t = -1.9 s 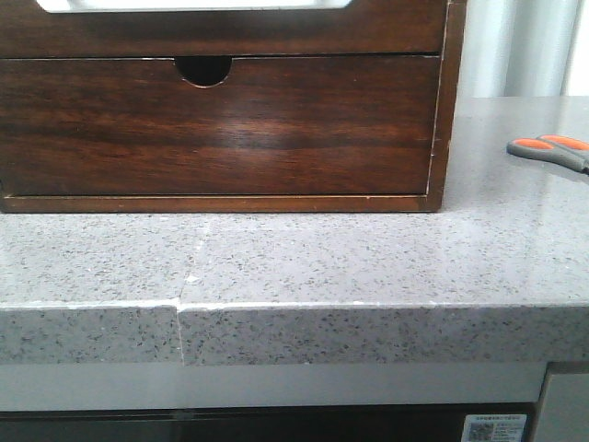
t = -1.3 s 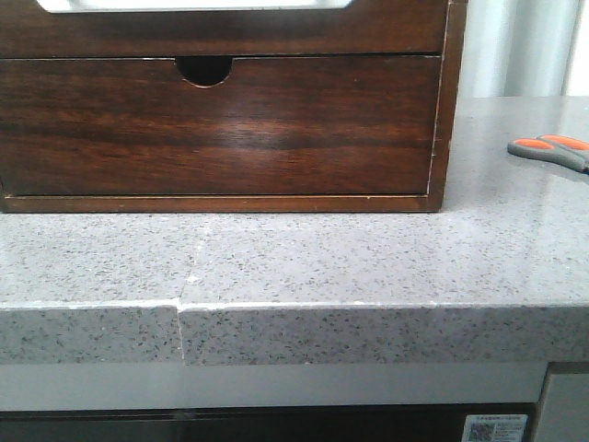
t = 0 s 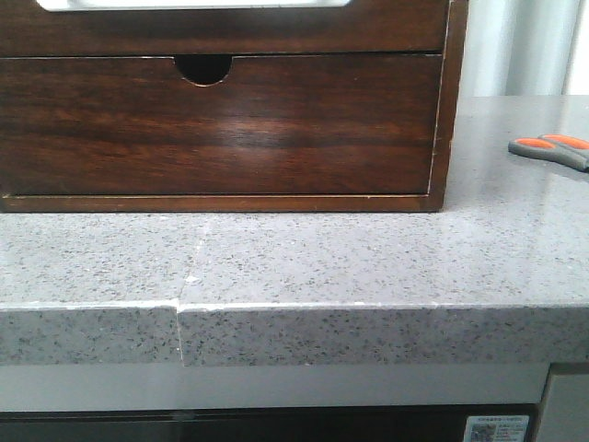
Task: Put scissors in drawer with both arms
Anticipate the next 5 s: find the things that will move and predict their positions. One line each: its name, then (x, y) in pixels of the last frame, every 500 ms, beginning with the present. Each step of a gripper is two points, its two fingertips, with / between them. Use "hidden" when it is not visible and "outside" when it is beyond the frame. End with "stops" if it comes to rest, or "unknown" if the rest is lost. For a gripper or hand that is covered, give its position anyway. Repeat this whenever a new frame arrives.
left gripper: outside outside outside outside outside outside outside outside (136, 28)/(127, 32) (133, 18)/(124, 23) (128, 3)/(120, 6)

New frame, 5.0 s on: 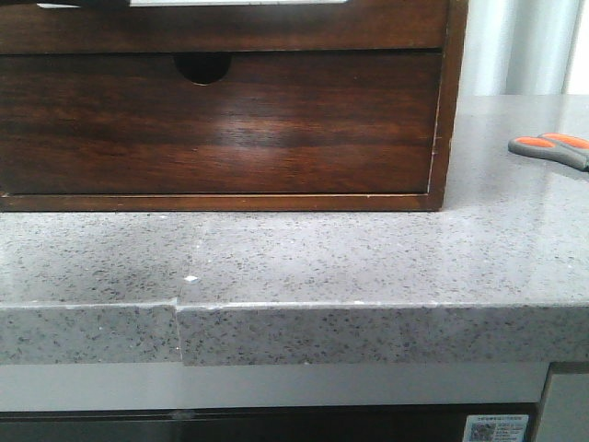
wooden drawer with white panel: (216, 25) (229, 22) (238, 22) (244, 27) (245, 35) stops
right gripper: outside outside outside outside outside outside (581, 115)/(587, 112) (575, 142)/(587, 139) (571, 175)/(587, 169) (584, 171)/(587, 168) outside

